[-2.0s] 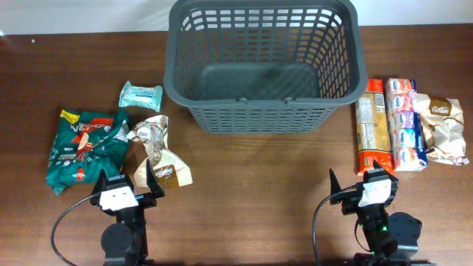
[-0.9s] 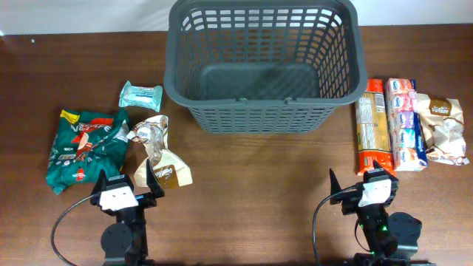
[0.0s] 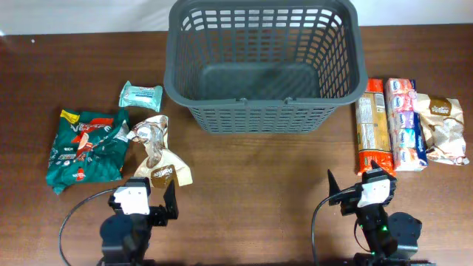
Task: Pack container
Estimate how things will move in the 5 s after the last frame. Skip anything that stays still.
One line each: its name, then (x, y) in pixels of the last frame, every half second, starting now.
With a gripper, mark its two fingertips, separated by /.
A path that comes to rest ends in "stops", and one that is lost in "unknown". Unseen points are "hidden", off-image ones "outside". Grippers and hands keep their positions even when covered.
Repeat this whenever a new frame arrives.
green coffee bag: (87, 148) (87, 148) (87, 148) (87, 148) (87, 148) (87, 148) (87, 148) (88, 148) (90, 148) (93, 135) (98, 69)
robot's left gripper: (133, 181)/(171, 180) (85, 153)/(136, 149) (45, 109)/(97, 99) (41, 122)/(90, 111) (53, 145)/(87, 137) (76, 137)/(110, 136) (82, 157)/(114, 156) (92, 158)/(102, 158) (96, 159)/(96, 159) (98, 144)/(99, 144) (78, 86)/(78, 86)
robot's right gripper: (330, 171)/(369, 162) (345, 177)/(388, 171) (362, 171)/(409, 169) (336, 166)/(374, 159) (331, 163)/(366, 161) (328, 161)/(362, 161) stops

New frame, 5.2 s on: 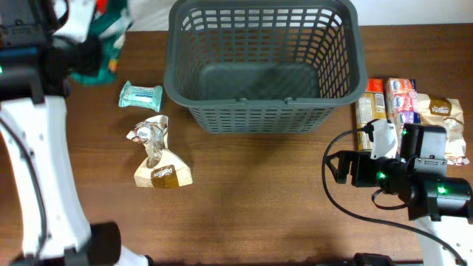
green coffee bag: (100, 38) (220, 22) (264, 43) (268, 68) (271, 83) stops
robot's left gripper: (85, 43)/(85, 43) (196, 20)/(196, 20) (247, 48)/(247, 48) (249, 45)/(257, 59) (142, 8)/(174, 28) (72, 87)/(98, 84) (119, 131)/(142, 124) (133, 147)/(156, 141) (153, 154)/(169, 151) (162, 153)/(163, 152) (159, 154)/(160, 154)
robot's right gripper: (328, 160)/(362, 160) (328, 163)/(361, 164) (327, 170)/(361, 171) (327, 171)/(361, 172) (327, 173)/(361, 174) (327, 174)/(360, 175) stops

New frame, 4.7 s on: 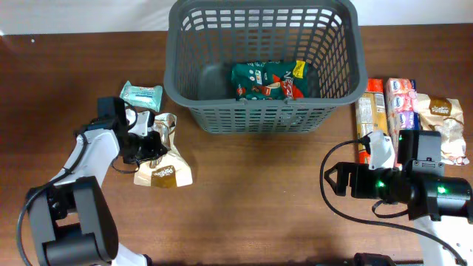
crumpled beige pouch: (161, 152) (146, 149) (171, 104) (196, 58) (249, 61) (255, 66) (228, 72) (222, 74) stops
robot's left gripper: (162, 153)/(163, 152) (146, 151)/(147, 150) (98, 76)/(100, 76) (173, 37)/(174, 39) (254, 55)/(255, 57) (250, 58)/(251, 60) (224, 40)/(237, 53) (105, 32)/(132, 39) (96, 80)/(116, 78) (128, 95)/(140, 85) (133, 98)/(146, 78)
robot's right gripper: (326, 175)/(360, 177) (326, 176)/(360, 178) (326, 176)/(360, 178) (326, 176)/(360, 178) (326, 180)/(360, 183) (326, 181)/(360, 183) (326, 183)/(360, 185) (326, 183)/(360, 185) (326, 183)/(360, 185) (326, 183)/(360, 187) (325, 187)/(359, 193)

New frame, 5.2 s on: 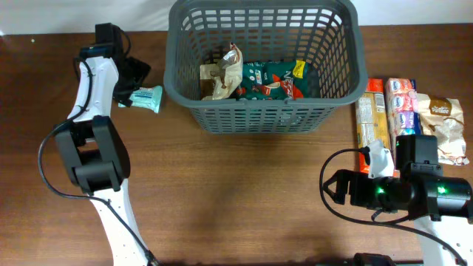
small teal packet: (140, 98) (146, 99) (149, 98) (137, 79) (148, 35) (246, 10) (263, 44) (266, 57) (266, 61) stops
robot's left gripper: (132, 99)/(145, 76) (135, 106)/(147, 80) (143, 94)/(144, 93) (134, 76)/(135, 75) (131, 4)/(134, 4) (239, 2)/(241, 5) (271, 37)/(272, 39) (265, 38)/(277, 56) (228, 11)/(252, 39) (92, 3)/(148, 32) (66, 33)/(121, 53)
robot's right gripper: (325, 187)/(359, 193) (324, 187)/(357, 193) (324, 187)/(357, 193) (324, 185)/(357, 191) (324, 181)/(357, 187) (324, 181)/(357, 186) (324, 185)/(357, 191) (324, 185)/(357, 191) (325, 164)/(358, 169) (375, 127)/(422, 135) (411, 106)/(458, 122)

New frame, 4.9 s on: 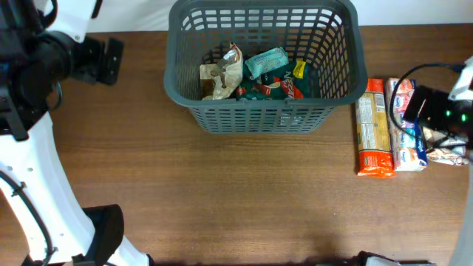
orange spaghetti pack: (374, 128) (374, 128) (374, 128) (374, 128) (374, 128) (374, 128) (378, 125) (384, 102) (414, 47) (388, 38) (286, 46)
robot's left gripper: (64, 28)/(120, 48) (68, 40)/(123, 59) stops
robot's right gripper: (412, 105)/(460, 121) (398, 113)/(441, 123) (376, 128)/(413, 134) (356, 139)/(388, 143) (353, 136)/(385, 140) (357, 140)/(387, 142) (371, 141)/(376, 142) (372, 118)/(376, 119) (410, 59)/(416, 60) (381, 55)/(388, 52) (308, 62)/(310, 55)

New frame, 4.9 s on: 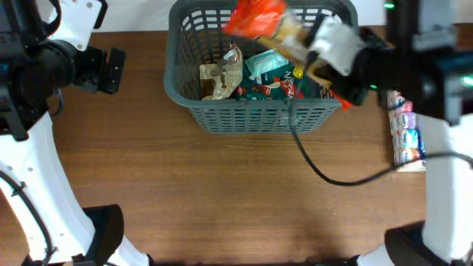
orange spaghetti pack: (290, 46) (269, 46) (260, 72) (257, 86) stops
multicolour tissue multipack: (408, 125) (408, 125) (408, 125) (408, 125) (408, 125) (408, 125) (408, 125) (406, 125) (402, 125) (440, 35) (356, 33)
robot's right gripper: (317, 69)/(321, 62) (289, 50)/(291, 44) (275, 72)/(278, 58) (285, 45)/(300, 26) (449, 33)/outside (417, 113)/(449, 120) (396, 127)/(426, 133) (390, 135)/(416, 140) (392, 137)/(401, 139) (434, 25)/(445, 27) (339, 27)/(350, 17)

